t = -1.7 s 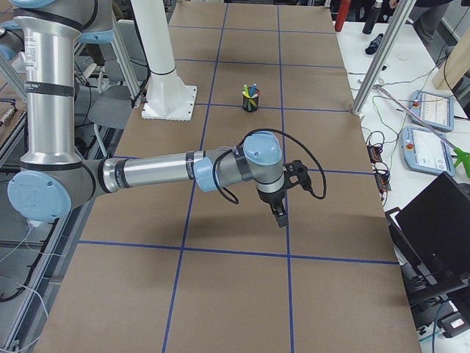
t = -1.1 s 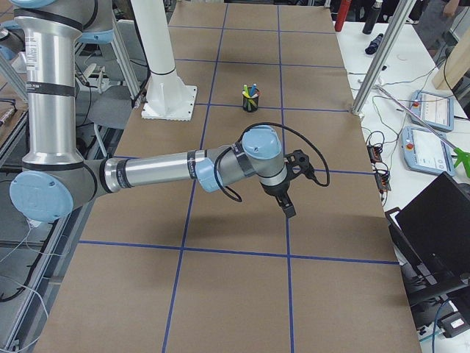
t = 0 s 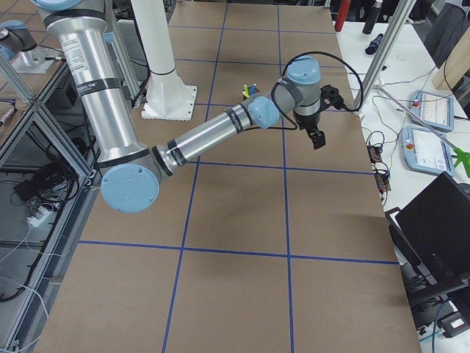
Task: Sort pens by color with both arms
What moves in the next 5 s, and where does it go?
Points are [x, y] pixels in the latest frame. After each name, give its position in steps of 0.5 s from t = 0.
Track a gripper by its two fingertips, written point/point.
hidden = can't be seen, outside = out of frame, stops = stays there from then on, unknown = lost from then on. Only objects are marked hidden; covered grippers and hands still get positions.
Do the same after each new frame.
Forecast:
robot's right gripper: [303, 133]/[316, 150] [302, 111]/[314, 127] [296, 81]/[304, 95] [293, 59]/[298, 70] [287, 51]/[291, 59] [272, 61]/[276, 68] [258, 72]/[261, 77] [254, 81]/[258, 85] [254, 84]/[256, 87] stops

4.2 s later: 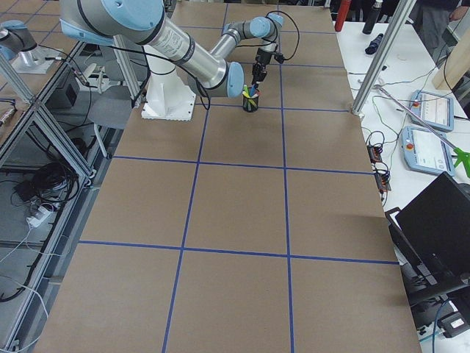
blue highlighter pen: [251, 96] [251, 96] [251, 96] [250, 96] [250, 94] [268, 95] [289, 95] [310, 96] [314, 104] [312, 113] [311, 122]
robot's right gripper: [253, 85]/[256, 88] [252, 86]/[254, 88] [251, 86]/[253, 89] [250, 86]/[252, 89] [251, 84]/[252, 86] [258, 70]/[259, 71] [280, 57]/[281, 59] [307, 82]/[308, 84] [322, 103]/[322, 105] [309, 112]/[309, 114] [303, 119]/[303, 121]

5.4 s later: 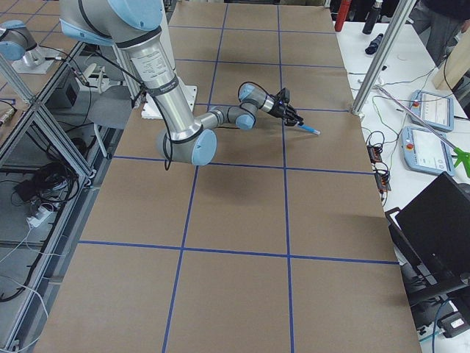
robot's left gripper: outside outside outside outside outside/[285, 4] [286, 9]/[283, 19] [282, 34]/[283, 46] [273, 58]/[274, 72] [260, 73]/[261, 89] [257, 81]/[258, 96] [254, 87]/[255, 97]
robot's right gripper: [302, 121]/[302, 126] [302, 112]/[303, 124] [311, 111]/[314, 124] [314, 109]/[318, 123] [316, 113]/[322, 127] [320, 122]/[328, 137] [322, 135]/[331, 153] [312, 154]/[322, 172] stops

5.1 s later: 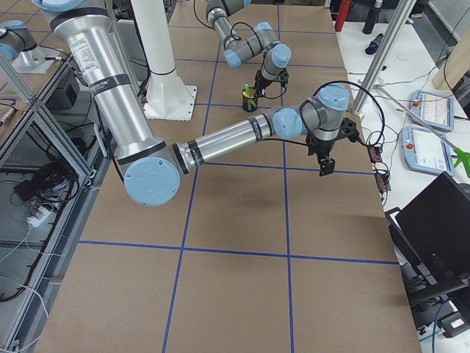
white marker with red cap: [252, 100] [252, 100] [252, 100] [252, 100] [252, 100] [251, 100] [251, 98] [261, 91] [271, 84] [284, 82] [299, 88]
robot's left gripper: [254, 89]/[255, 95] [255, 90]/[255, 94] [257, 88]/[257, 95] [258, 89]/[259, 95] [258, 90]/[258, 95] [257, 91]/[257, 95] [257, 89]/[257, 92] [260, 81]/[260, 84] [269, 69]/[269, 72] [285, 70]/[285, 73] [301, 75]/[301, 77]

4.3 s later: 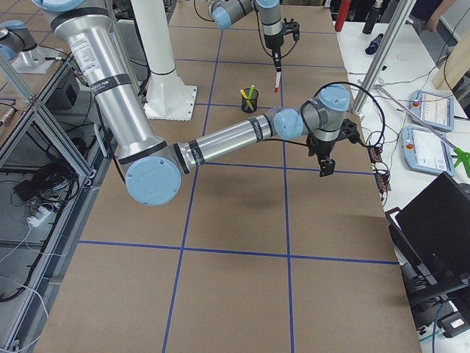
white marker with red cap: [278, 80] [293, 85] [308, 91] [320, 95] hidden hidden hidden hidden hidden hidden [309, 120]
robot's left gripper: [278, 68]/[278, 70] [295, 73]/[295, 75] [310, 81]/[310, 83] [315, 89]/[315, 91] [314, 98]/[314, 101] [311, 103]/[311, 106] [309, 105]/[309, 108] [308, 98]/[306, 108] [305, 88]/[302, 99] [293, 65]/[291, 76] [285, 32]/[280, 43]
robot's right gripper: [311, 156]/[322, 175] [311, 158]/[322, 176] [311, 159]/[322, 177] [311, 159]/[321, 178] [311, 160]/[321, 179] [311, 161]/[321, 180] [311, 161]/[321, 180] [311, 160]/[321, 179] [315, 153]/[324, 171] [315, 131]/[326, 148] [307, 111]/[317, 126]

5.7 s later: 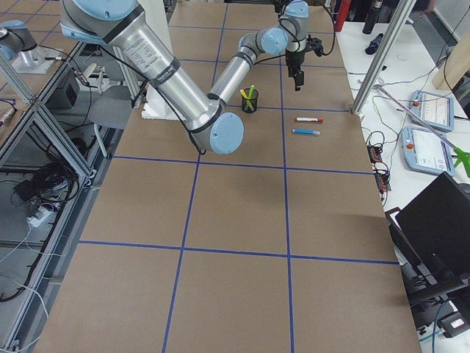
green highlighter pen: [250, 97] [250, 97] [250, 97] [250, 97] [250, 97] [250, 97] [253, 92] [258, 86] [263, 79] [277, 81] [295, 86]
robot's right gripper: [290, 76]/[297, 89] [277, 62]/[281, 71] [259, 67]/[262, 73] [253, 79]/[255, 82] [251, 85]/[253, 87] [252, 86]/[253, 88] [252, 87]/[254, 89] [253, 86]/[254, 87] [260, 75]/[261, 76] [279, 53]/[279, 54] [302, 58]/[303, 59]

